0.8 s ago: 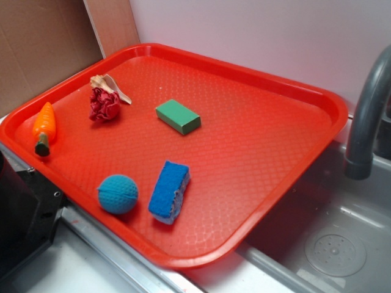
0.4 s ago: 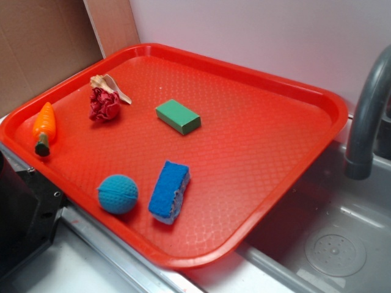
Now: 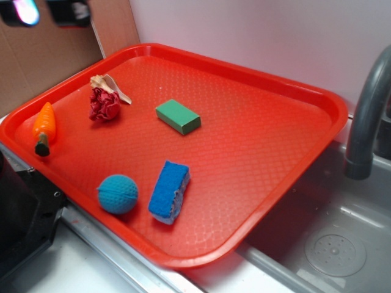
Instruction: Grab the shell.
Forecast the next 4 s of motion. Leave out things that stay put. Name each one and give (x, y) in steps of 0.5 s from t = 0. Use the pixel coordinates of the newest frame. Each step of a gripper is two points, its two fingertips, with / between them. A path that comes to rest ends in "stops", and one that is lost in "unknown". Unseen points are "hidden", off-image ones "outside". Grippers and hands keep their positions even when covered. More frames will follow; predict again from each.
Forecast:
tan spiral seashell: (109, 87) (109, 87) (109, 87) (109, 87) (109, 87) (111, 83) (120, 76) (105, 91) (70, 59)
crumpled red paper: (104, 105) (104, 105) (104, 105) (104, 105) (104, 105) (105, 105) (106, 105) (107, 106) (100, 120)
robot's right gripper: (33, 29)/(77, 29) (60, 60)/(105, 52) (60, 60)/(106, 52) (75, 69)/(118, 57) (92, 99)/(131, 87) (102, 95)/(139, 85) (110, 94)/(142, 85) (109, 93)/(138, 86) (75, 60)/(110, 53)

